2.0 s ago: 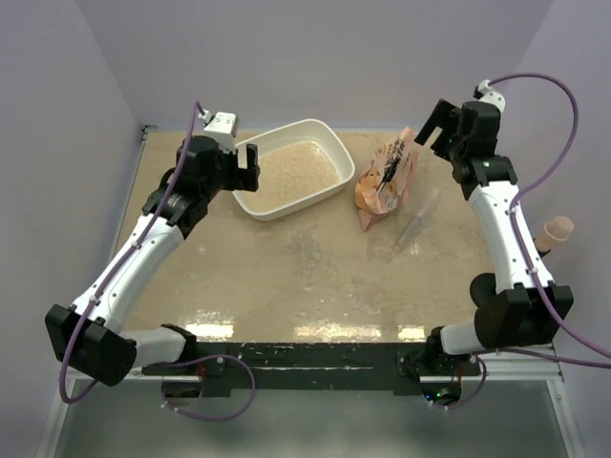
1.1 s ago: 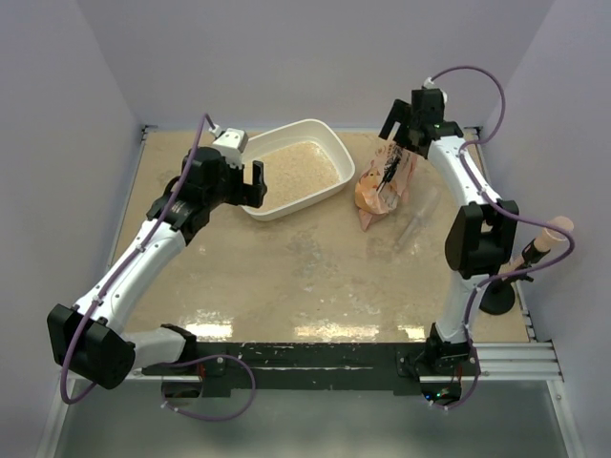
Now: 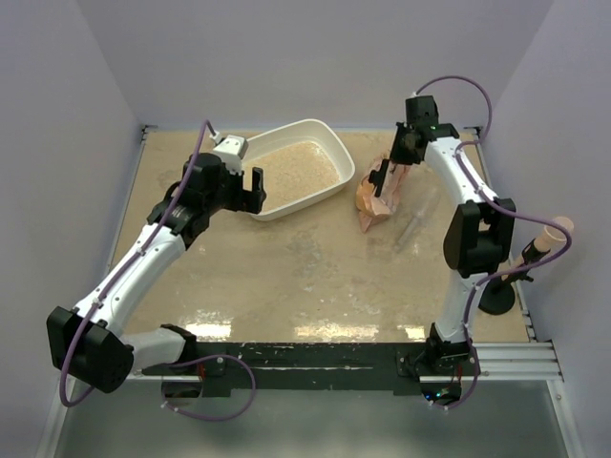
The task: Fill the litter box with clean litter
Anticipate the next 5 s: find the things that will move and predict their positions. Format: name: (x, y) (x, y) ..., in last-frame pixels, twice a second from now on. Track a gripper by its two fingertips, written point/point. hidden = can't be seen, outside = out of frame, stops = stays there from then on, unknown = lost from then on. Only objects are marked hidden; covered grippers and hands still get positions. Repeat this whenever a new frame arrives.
pink cat litter bag: (383, 186) (380, 192) (321, 235) (319, 274) stops
black bag clip: (378, 177) (381, 195) (345, 238) (333, 274) (335, 268) (337, 265) hidden hidden (340, 266) hidden hidden
robot's left gripper: (230, 186)/(263, 194) (229, 187)/(262, 195) (224, 190)/(257, 199) (224, 212)/(255, 224) (231, 217)/(261, 233) (243, 220)/(268, 238) (246, 221)/(271, 241) (247, 222)/(271, 242) stops
robot's right gripper: (395, 159)/(395, 159) (386, 165)/(386, 165) (310, 210)/(310, 210) (305, 258)/(305, 258) (283, 260)/(291, 242) (311, 240)/(331, 215) (333, 272)/(353, 251) (331, 278)/(348, 262) (337, 275)/(349, 264) (341, 271)/(347, 266) (344, 260)/(350, 256)

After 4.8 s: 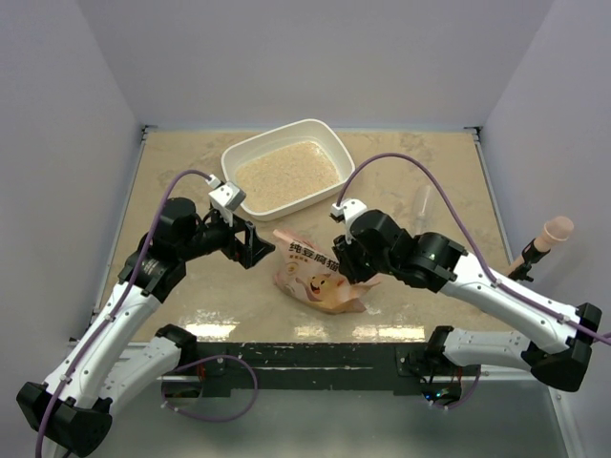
pink cat litter bag: (322, 276) (322, 276) (322, 276) (322, 276) (322, 276) (322, 276) (322, 276) (322, 274) (321, 272) (319, 277) (303, 285)
robot's left gripper: (250, 225)/(274, 245) (250, 225)/(274, 245) (251, 226)/(274, 247) (252, 227)/(275, 248) (253, 227)/(276, 247) (247, 219)/(274, 228) (272, 236)/(288, 235) (287, 237)/(298, 235) (305, 235)/(308, 236) (301, 250)/(301, 250) (278, 256)/(278, 256)
robot's right gripper: (342, 268)/(349, 263) (352, 244)/(359, 240) (390, 206)/(398, 206) (396, 230)/(403, 232) (384, 220)/(403, 223) (365, 223)/(385, 224) (366, 237)/(386, 236) (368, 244)/(387, 243) (370, 250)/(390, 248) (367, 260)/(384, 254) (363, 267)/(377, 258)

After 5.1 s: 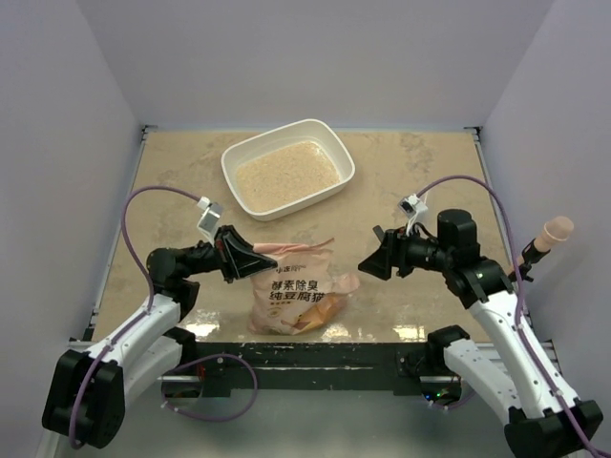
pink cat litter bag: (297, 288) (297, 289) (298, 287) (297, 270) (297, 252) (309, 250) (311, 256) stops
robot's left gripper: (277, 260)/(277, 260) (276, 263)/(276, 263) (276, 265)/(276, 265) (275, 268)/(275, 268) (278, 228)/(278, 228) (275, 241)/(275, 241) stops
robot's right gripper: (359, 265)/(374, 258) (350, 258)/(364, 256) (337, 276)/(352, 274) (343, 280)/(343, 280) (345, 248)/(345, 248) (360, 251)/(360, 251) (363, 235)/(376, 232) (354, 232)/(354, 232) (358, 245)/(358, 245) (352, 253)/(352, 253) (345, 262)/(345, 262)

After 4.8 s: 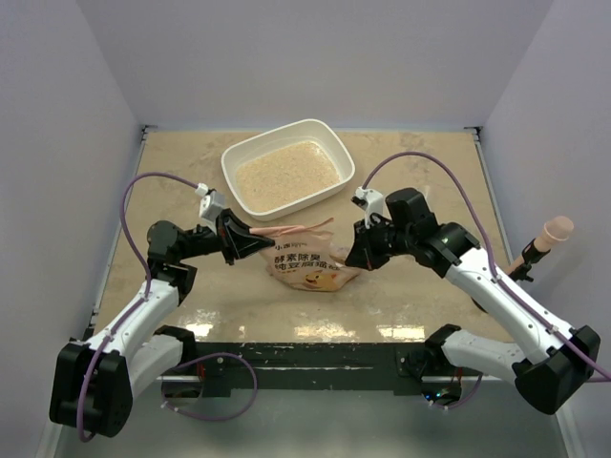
pink cat litter bag: (307, 257) (306, 261) (305, 265) (309, 269) (311, 268) (311, 264) (311, 266) stops
white litter box: (288, 169) (288, 169) (288, 169) (288, 169) (288, 169) (288, 169) (288, 169) (287, 169) (293, 172) (300, 176) (320, 198)
robot's right gripper: (347, 262)/(347, 262) (329, 271)/(329, 271) (326, 275)/(327, 274) (313, 276)/(333, 266) (334, 244)/(360, 234) (342, 181)/(372, 181) (335, 157)/(360, 161) (337, 161)/(356, 164) (348, 168)/(352, 168) (364, 185)/(366, 185) (386, 220)/(388, 221)

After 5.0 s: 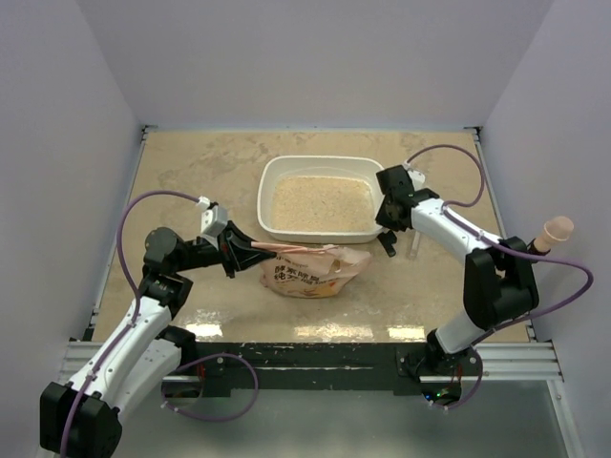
pink cat litter bag: (311, 270) (311, 270) (311, 269) (309, 262) (305, 254) stops
clear plastic scoop: (421, 219) (421, 219) (421, 219) (421, 219) (421, 218) (385, 188) hidden (304, 212) (284, 234) (271, 243) (267, 247)
robot's left gripper: (275, 251)/(275, 251) (275, 253)/(275, 253) (275, 252)/(275, 255) (271, 240)/(274, 252) (240, 213)/(251, 222) (226, 188)/(242, 200) (244, 185)/(258, 202) (234, 198)/(250, 212) (243, 203)/(258, 211) (247, 208)/(260, 215) (254, 214)/(258, 215)
robot's right gripper: (386, 223)/(388, 223) (381, 208)/(400, 217) (423, 220)/(443, 231) (410, 236)/(429, 244) (414, 238)/(421, 241) (404, 209)/(412, 211) (321, 243)/(328, 238) (330, 258)/(337, 251) (324, 268)/(331, 260) (309, 265)/(315, 257) (301, 269)/(307, 260)

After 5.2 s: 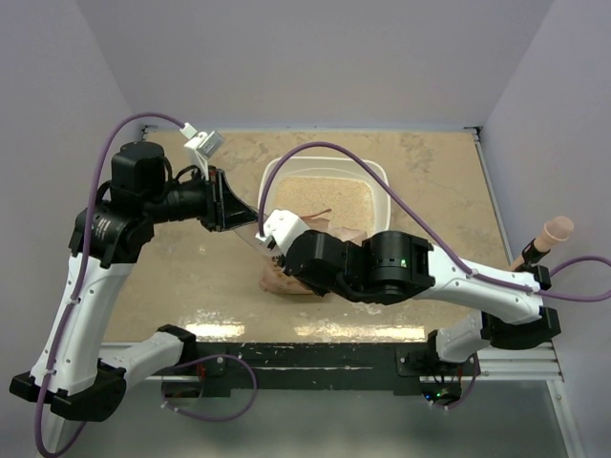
clear plastic scoop: (267, 247) (274, 235) (280, 215) (284, 192) (290, 187) (294, 185) (296, 184) (294, 186) (297, 181) (326, 164) (357, 173)
robot's left gripper: (256, 213)/(260, 215) (250, 213)/(253, 215) (225, 181)/(228, 183) (240, 171)/(243, 173) (244, 169)/(247, 171) (251, 166)/(253, 169) (252, 165)/(254, 168) (252, 167)/(254, 169) (247, 168)/(260, 179) (249, 191)/(266, 209) (261, 204)/(277, 226)
robot's right gripper: (304, 267)/(310, 258) (291, 242)/(317, 220) (324, 144)/(346, 142) (344, 167)/(346, 164) (347, 175)/(347, 167) (340, 188)/(338, 177) (331, 191)/(329, 184) (331, 188)/(330, 184) (330, 191)/(329, 188) (372, 162)/(375, 159) (387, 194)/(393, 192)

